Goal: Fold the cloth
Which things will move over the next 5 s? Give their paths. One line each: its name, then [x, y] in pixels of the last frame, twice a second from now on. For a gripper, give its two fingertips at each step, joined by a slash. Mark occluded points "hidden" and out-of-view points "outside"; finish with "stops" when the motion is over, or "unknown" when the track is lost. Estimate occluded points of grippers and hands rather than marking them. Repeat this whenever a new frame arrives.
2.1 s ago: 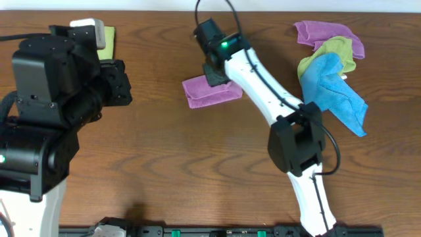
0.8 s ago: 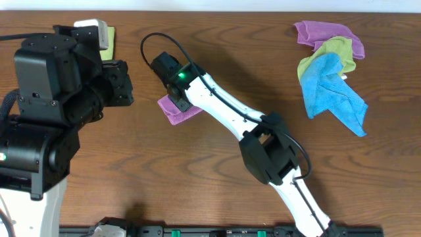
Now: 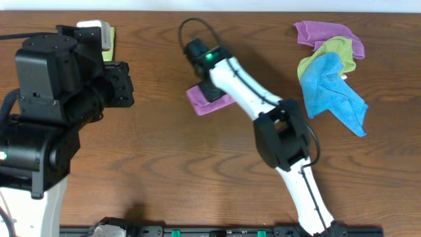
purple cloth: [214, 95] [211, 101] [208, 106] [204, 112] [221, 109] [248, 97] [245, 98] [245, 98] [245, 99] [228, 96] [208, 94]
robot's left gripper: [126, 67]/[126, 67] [130, 63]/[131, 63] [130, 62]/[131, 62] [117, 63]/[119, 63] [119, 68]/[121, 68] [179, 68]/[179, 68] [224, 97]/[224, 97] [229, 104]/[230, 104] [225, 108]/[225, 108] [190, 98]/[191, 98] [181, 100]/[182, 99]
robot's right gripper: [223, 91]/[223, 91] [225, 75]/[225, 75] [212, 87]/[212, 87] [196, 105]/[196, 105] [253, 79]/[253, 79] [275, 79]/[275, 79] [274, 79]/[274, 79] [274, 79]/[274, 79] [272, 81]/[272, 81] [251, 84]/[251, 84] [231, 86]/[231, 86]

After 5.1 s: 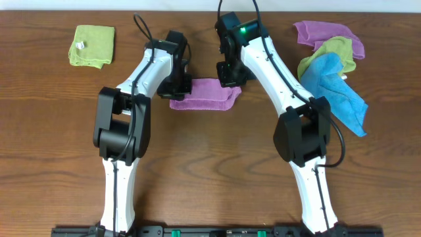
purple cloth: [205, 94] [205, 95] [204, 95] [204, 95] [200, 93] [199, 93] [197, 93] [194, 92] stops
robot's left gripper: [181, 100]/[182, 100] [182, 101]/[182, 101] [178, 85]/[179, 85] [177, 92]/[178, 92] [179, 92]/[179, 92] [180, 92]/[181, 92] [133, 40]/[134, 40] [87, 51]/[87, 51] [93, 58]/[93, 58] [90, 60]/[93, 59] [139, 86]/[161, 74]
robot's right gripper: [232, 85]/[232, 85] [232, 85]/[232, 85] [233, 86]/[233, 86] [233, 86]/[233, 86] [223, 73]/[223, 73] [207, 78]/[207, 78] [206, 77]/[206, 77] [190, 91]/[190, 91] [162, 101]/[180, 89] [180, 79]/[180, 79] [226, 67]/[226, 67]

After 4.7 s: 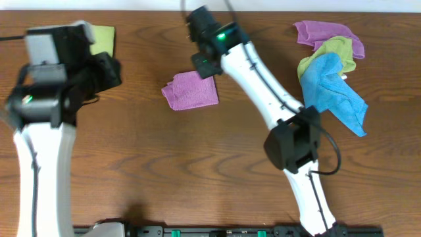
purple cloth: [191, 90] [191, 90] [191, 90] [195, 89] [200, 89] [203, 90] [203, 90] [201, 91] [178, 62] [150, 25] [89, 36]
robot's left gripper: [110, 69]/[122, 65] [153, 94]/[172, 80] [167, 102]/[184, 89] [174, 99]/[189, 86] [186, 99]/[201, 86] [185, 101]/[199, 88] [185, 101]/[199, 88] [185, 101]/[199, 89] [189, 105]/[190, 105] [139, 23]/[140, 23] [91, 34]/[91, 33]
robot's right gripper: [211, 67]/[211, 67] [225, 75]/[225, 75] [224, 77]/[224, 77] [217, 79]/[217, 79] [206, 84]/[206, 84] [225, 70]/[225, 70] [227, 80]/[227, 80] [222, 85]/[222, 85] [225, 88]/[225, 88] [249, 65]/[249, 65] [250, 64]/[250, 64]

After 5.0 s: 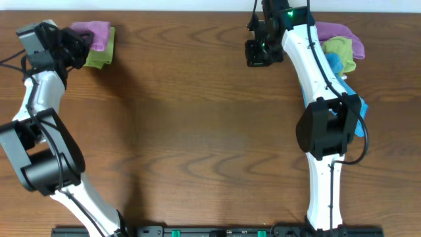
robot's left gripper: [91, 34]/[91, 33] [93, 31]/[93, 30] [102, 49]/[102, 49] [89, 50]/[90, 39] [60, 52]/[60, 26] [38, 86]/[55, 58] [64, 77]/[102, 65] [92, 95]/[136, 99] [102, 98]/[143, 95] [79, 101]/[124, 94] [60, 125]/[99, 114]
robot's right gripper: [250, 64]/[250, 64] [250, 64]/[250, 64] [250, 65]/[250, 65] [243, 67]/[243, 67] [243, 71]/[243, 71] [250, 65]/[268, 63] [297, 58]/[338, 52] [309, 103]/[353, 93] [309, 106]/[353, 96] stops

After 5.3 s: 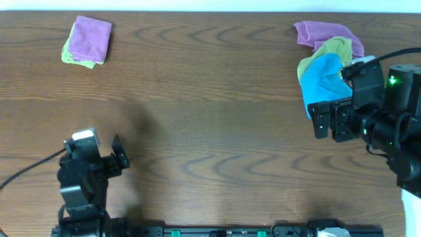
robot's left gripper: [83, 145]/[118, 137] [99, 155]/[131, 149] stops
robot's right gripper: [309, 106]/[353, 97] [309, 106]/[353, 97] [309, 106]/[353, 97] [309, 106]/[353, 97] [309, 107]/[353, 98] [315, 132]/[361, 117] [303, 163]/[344, 151] [290, 170]/[326, 159] [285, 175]/[318, 164] stops

